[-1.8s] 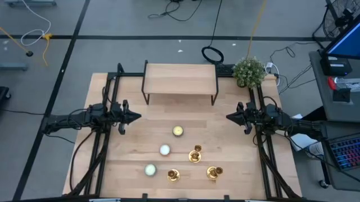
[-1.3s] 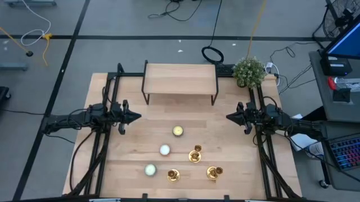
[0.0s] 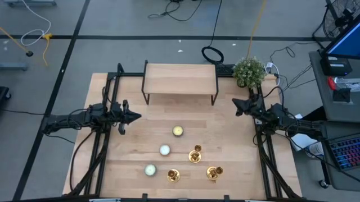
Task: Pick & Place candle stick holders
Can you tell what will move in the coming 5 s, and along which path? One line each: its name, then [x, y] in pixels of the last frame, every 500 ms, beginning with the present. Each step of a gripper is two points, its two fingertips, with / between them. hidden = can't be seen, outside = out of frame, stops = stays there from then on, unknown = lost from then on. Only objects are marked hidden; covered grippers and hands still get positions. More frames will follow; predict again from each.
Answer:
robot's left gripper: [142, 116]/[142, 117] [131, 97]/[131, 97] [125, 97]/[125, 97] [157, 144]/[157, 144] [163, 147]/[163, 147] [178, 148]/[177, 149] [184, 146]/[182, 156] [192, 142]/[192, 151] [195, 149]/[193, 158] [200, 150]/[198, 159] [199, 149]/[198, 158]
robot's right gripper: [232, 100]/[232, 100] [240, 94]/[239, 94] [240, 93]/[240, 93] [240, 93]/[240, 93] [239, 95]/[239, 95] [239, 95]/[239, 95] [237, 95]/[237, 95] stops

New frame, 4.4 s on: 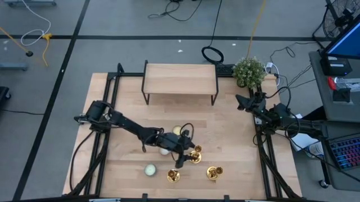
tall brass candlestick holder: [196, 154] [196, 155] [196, 155] [198, 153] [201, 139] [201, 115] [202, 90] [201, 76] [197, 76] stops
robot's left gripper: [200, 150]/[198, 160] [199, 149]/[197, 159] [197, 155]/[197, 157] [198, 154]/[198, 155] [199, 140]/[199, 141] [190, 112]/[190, 112] [192, 83]/[192, 83] [203, 79]/[203, 79] [193, 81]/[193, 81] [185, 92]/[185, 92] [178, 84]/[179, 86]

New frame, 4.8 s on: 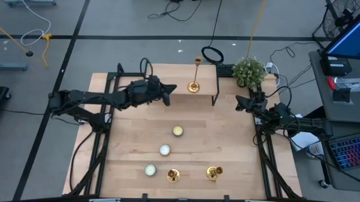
robot's left gripper: [177, 86]/[178, 86] [177, 76]/[179, 80] [191, 76]/[192, 82] [193, 73]/[194, 79] [195, 74]/[197, 79] [198, 73]/[199, 79] [197, 74]/[199, 79] [186, 67]/[187, 73] [166, 79]/[168, 84] [154, 65]/[157, 71] [153, 60]/[156, 64]
robot's right gripper: [235, 97]/[235, 97] [235, 95]/[234, 96] [234, 94]/[234, 94] [235, 93]/[234, 93] [235, 93]/[234, 93] [234, 93]/[234, 93] [237, 90]/[236, 90] [234, 85]/[232, 84] [211, 83]/[214, 78] [194, 84]/[198, 76] [192, 79]/[196, 73]

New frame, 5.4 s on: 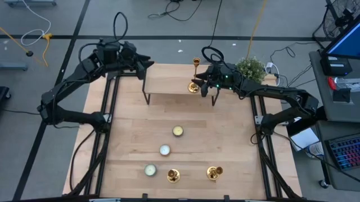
tall brass candlestick holder: [195, 76] [195, 76] [199, 64] [205, 56] [209, 55] [210, 55] stops
robot's right gripper: [192, 78]/[194, 75] [191, 77]/[191, 76] [194, 64]/[194, 64] [204, 55]/[205, 55] [209, 51]/[210, 51] [205, 57]/[206, 56] [207, 55]/[208, 55] stops

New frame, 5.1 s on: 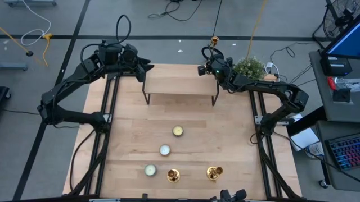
robot's left gripper: [151, 61]/[154, 65] [151, 61]/[154, 65] [151, 61]/[154, 65] [151, 61]/[154, 65] [151, 60]/[154, 65] [154, 65]/[156, 70] [157, 85]/[157, 88] [159, 110]/[158, 115] [159, 113]/[159, 119] [160, 115]/[160, 121] [168, 125]/[171, 130]
robot's right gripper: [208, 56]/[210, 56] [209, 56]/[211, 55] [208, 57]/[212, 56] [208, 57]/[214, 56] [210, 62]/[217, 61] [205, 95]/[207, 91] [226, 130]/[223, 127] [237, 164]/[233, 160] [248, 191]/[246, 185] [235, 187]/[235, 179] [228, 162]/[231, 156]

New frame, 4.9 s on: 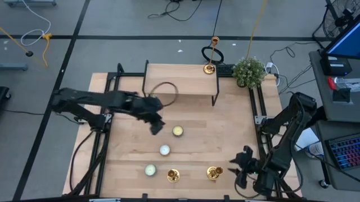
robot's left gripper: [163, 120]/[166, 125] [170, 129]/[169, 137] [168, 131]/[169, 139] [169, 116]/[171, 120] [164, 121]/[165, 126] [166, 124]/[171, 135] [174, 126]/[180, 137] [177, 122]/[181, 135] stops
robot's right gripper: [228, 169]/[230, 162] [229, 147]/[234, 140] [225, 138]/[231, 132] [222, 136]/[227, 131] [220, 135]/[226, 130] [218, 132]/[224, 127] [217, 131]/[223, 127] stops

